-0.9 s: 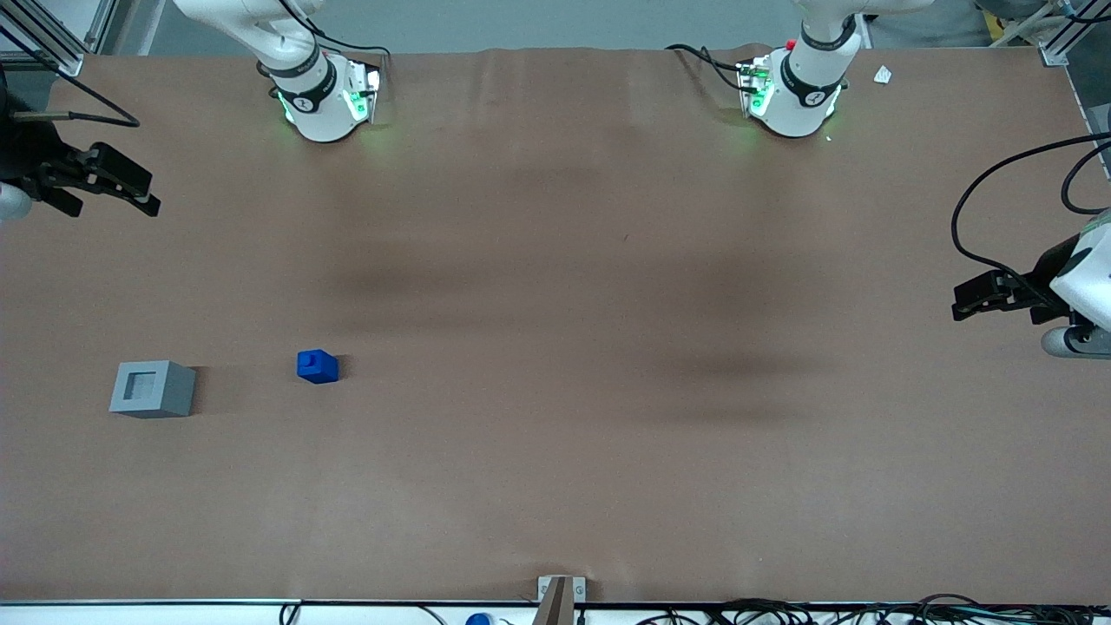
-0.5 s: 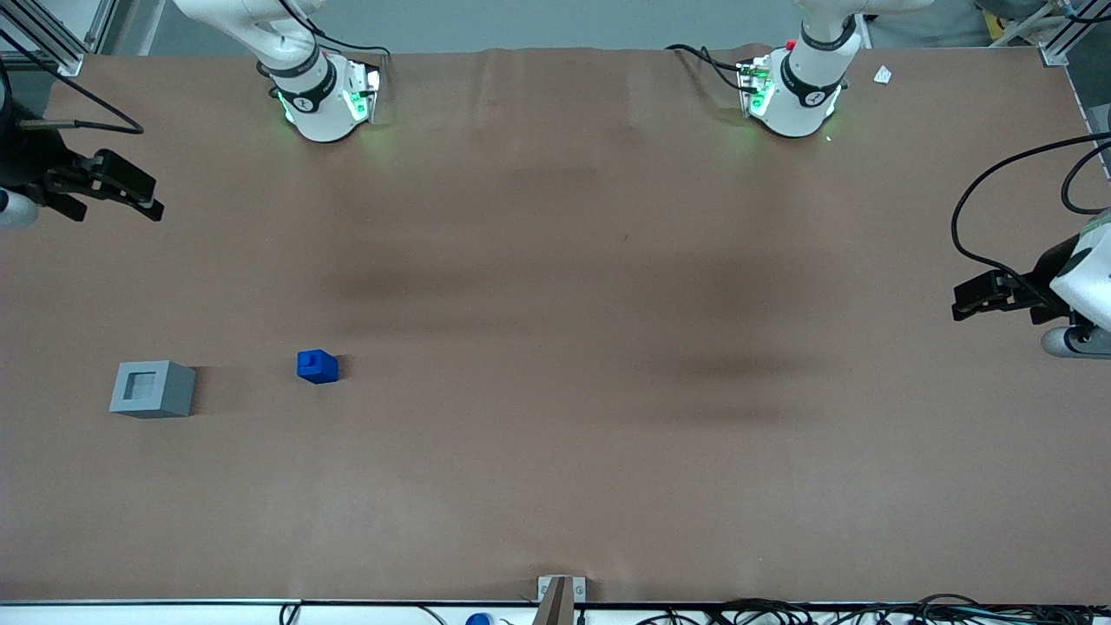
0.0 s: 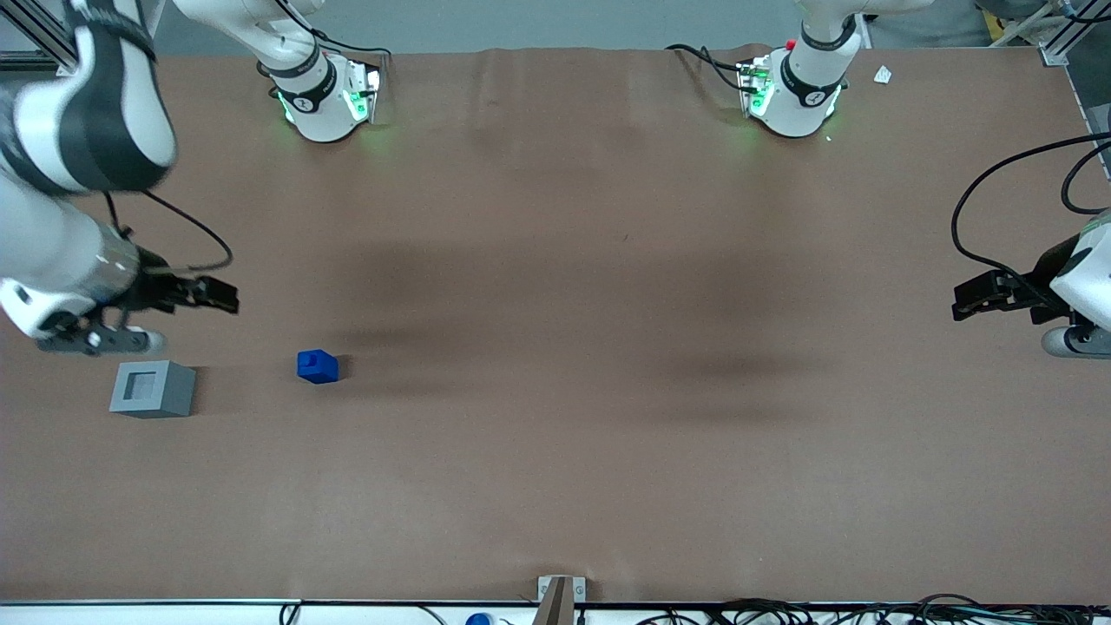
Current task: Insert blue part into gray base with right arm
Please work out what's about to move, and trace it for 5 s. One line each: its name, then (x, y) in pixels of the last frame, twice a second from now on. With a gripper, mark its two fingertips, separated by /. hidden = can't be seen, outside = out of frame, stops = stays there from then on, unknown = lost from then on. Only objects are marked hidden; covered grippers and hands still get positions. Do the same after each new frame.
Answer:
blue block: (318, 366) (318, 366) (318, 366) (318, 366) (255, 364) (185, 361) (140, 357) (113, 364) (117, 377) (123, 379) (127, 379)
gripper: (177, 307)/(236, 307) (274, 370)/(318, 366) (282, 368)/(323, 362) (294, 369)/(330, 363) (296, 370)/(321, 367) (175, 366)/(202, 364) (116, 355)/(143, 355) (93, 363)/(121, 364) (98, 379)/(126, 379) (101, 379)/(129, 379) (108, 379)/(135, 378)

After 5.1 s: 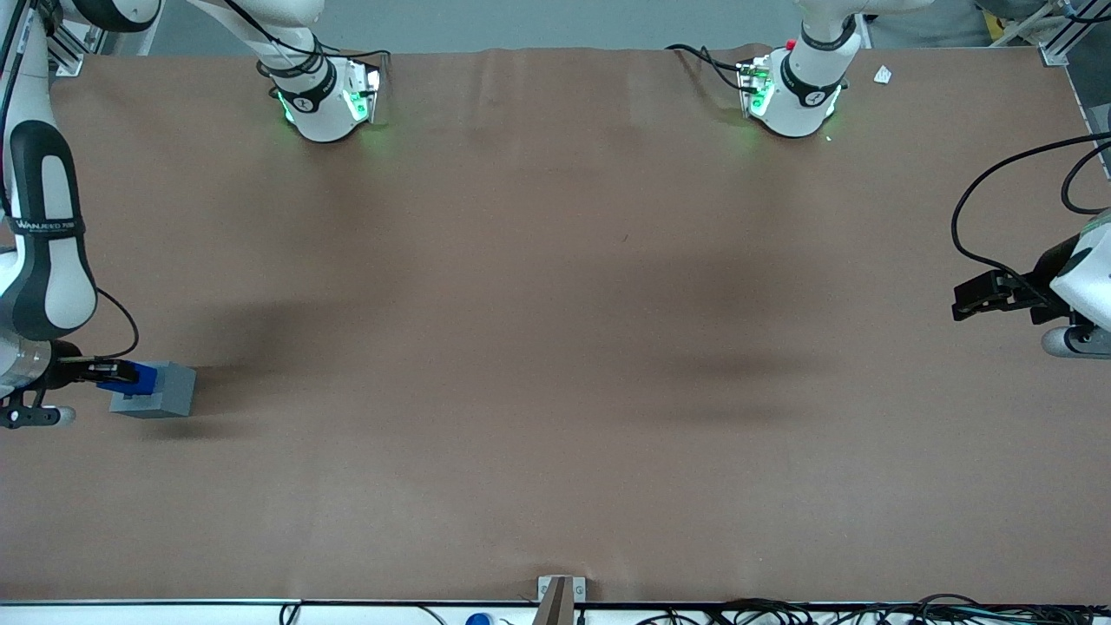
gripper: (109, 379)/(136, 378) (109, 379)/(136, 378) (109, 379)/(136, 379) (107, 379)/(134, 379) (107, 380)/(134, 380) (111, 384)/(138, 384) (110, 387)/(147, 386) (92, 387)/(143, 386) (2, 346)/(67, 344) (31, 266)/(101, 264) (70, 221)/(139, 217)

